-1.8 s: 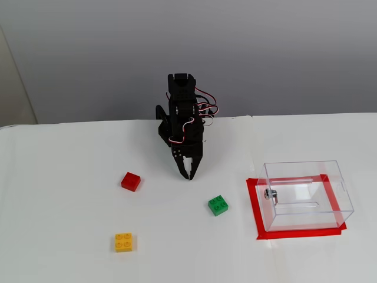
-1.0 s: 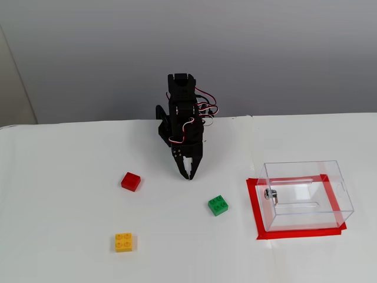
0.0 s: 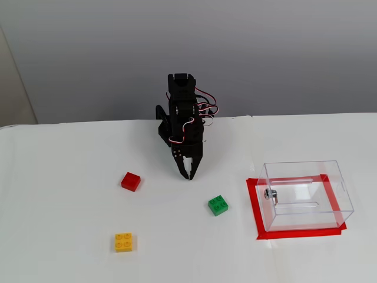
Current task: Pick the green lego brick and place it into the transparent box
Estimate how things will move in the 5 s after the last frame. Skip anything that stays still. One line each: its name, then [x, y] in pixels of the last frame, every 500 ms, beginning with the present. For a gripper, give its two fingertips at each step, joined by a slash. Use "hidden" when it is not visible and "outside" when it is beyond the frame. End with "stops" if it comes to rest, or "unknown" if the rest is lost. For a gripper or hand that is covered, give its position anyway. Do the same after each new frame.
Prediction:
black robot gripper: [188, 179]/[191, 179] [188, 179]/[191, 179] [191, 180]/[195, 181] [206, 180]/[210, 181] [216, 185]/[219, 185] [219, 193]/[223, 192] [207, 205]/[225, 199] [199, 211]/[226, 200] [200, 213]/[226, 202] [201, 216]/[226, 205] [207, 214]/[226, 205]

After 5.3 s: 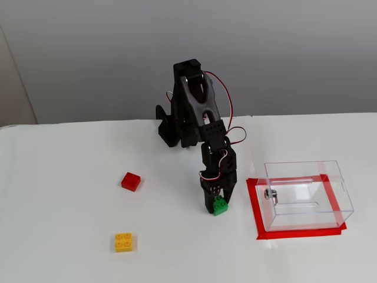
green lego brick: [219, 206] [234, 194] [250, 183] [266, 174] [284, 175] [302, 176] [302, 185] [294, 196] [296, 193] stops
black robot gripper: [211, 213]/[226, 205] [227, 202]/[242, 192] [242, 192]/[257, 180] [258, 184]/[273, 170] [278, 185]/[289, 172] [298, 187]/[306, 173] [299, 193]/[306, 179] [298, 196]/[306, 180] [299, 193]/[307, 178] [309, 175]/[313, 170] [283, 166]/[287, 164]

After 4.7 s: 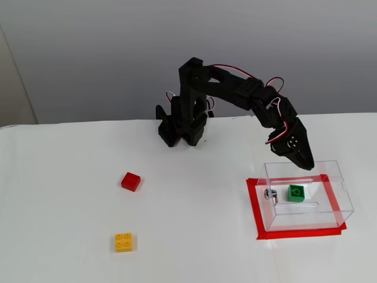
black robot gripper: [310, 170]/[313, 167] [265, 163]/[269, 161] [226, 158]/[230, 157] [205, 161]/[209, 161] [197, 177]/[201, 178] [190, 191]/[193, 192] [190, 189]/[193, 190] [188, 182]/[192, 182] stops

